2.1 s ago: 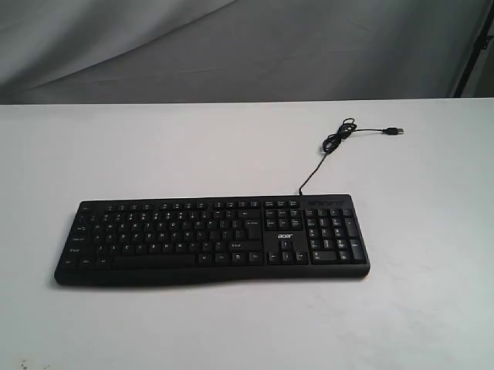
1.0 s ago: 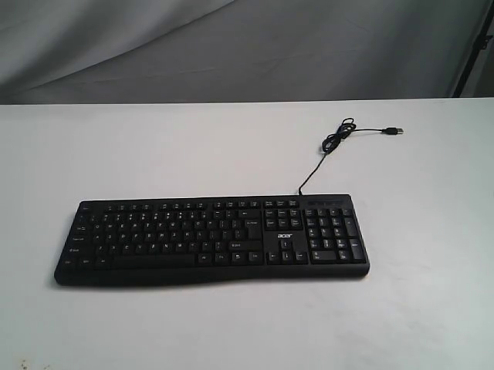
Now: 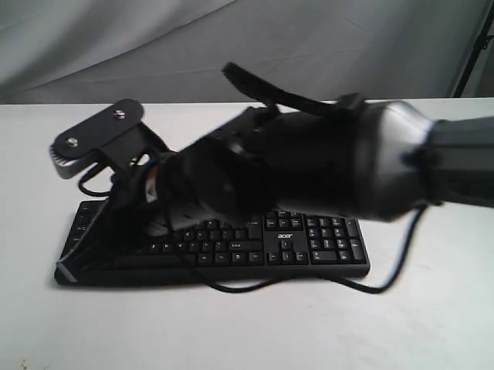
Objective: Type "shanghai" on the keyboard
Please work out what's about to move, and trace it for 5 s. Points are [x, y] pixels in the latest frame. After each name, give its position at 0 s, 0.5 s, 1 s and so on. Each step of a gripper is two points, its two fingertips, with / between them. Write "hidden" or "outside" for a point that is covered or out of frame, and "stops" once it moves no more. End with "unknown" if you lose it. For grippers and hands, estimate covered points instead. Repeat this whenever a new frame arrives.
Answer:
robot's right gripper: [114, 224]/[114, 224] [90, 229]/[90, 229] [104, 228]/[104, 228] [104, 226]/[104, 226] [107, 232]/[107, 232] [105, 237]/[105, 237] [108, 228]/[108, 228] [151, 216]/[151, 216] [157, 226]/[157, 226] [159, 231]/[159, 231] [161, 233]/[161, 233]

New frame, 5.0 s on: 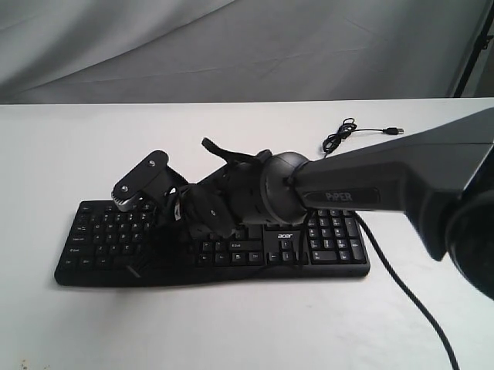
robot's right gripper: [161, 233]/[161, 233] [94, 219]/[94, 219] [83, 234]/[83, 234] [89, 236]/[89, 236] [91, 230]/[91, 230] [166, 230]/[166, 230] [166, 241]/[166, 241] [165, 243]/[165, 243] [145, 221]/[145, 221] [148, 231]/[148, 231] [146, 229]/[146, 229]

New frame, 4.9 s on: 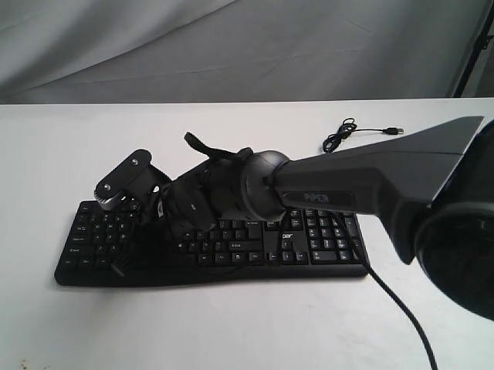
robot's right gripper: [147, 233]/[147, 233] [153, 221]/[153, 221] [157, 231]/[157, 231] [152, 232]/[152, 232] [89, 231]/[89, 231] [87, 229]/[87, 229] [89, 229]/[89, 229] [95, 232]/[95, 232] [123, 203]/[123, 203] [180, 213]/[180, 213] [183, 218]/[183, 218]

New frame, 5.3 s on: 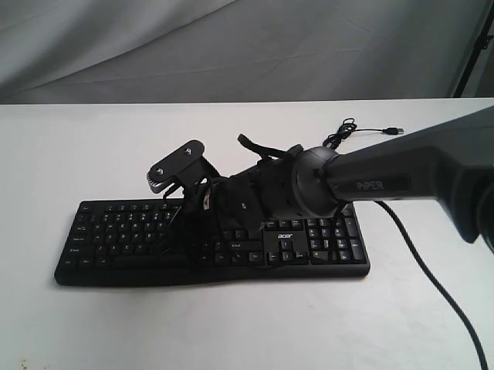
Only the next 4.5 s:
robot's right gripper: [184, 221]/[184, 221] [177, 187]/[177, 187] [258, 239]/[258, 239] [311, 291]/[311, 291] [457, 219]/[457, 219] outside outside outside stops

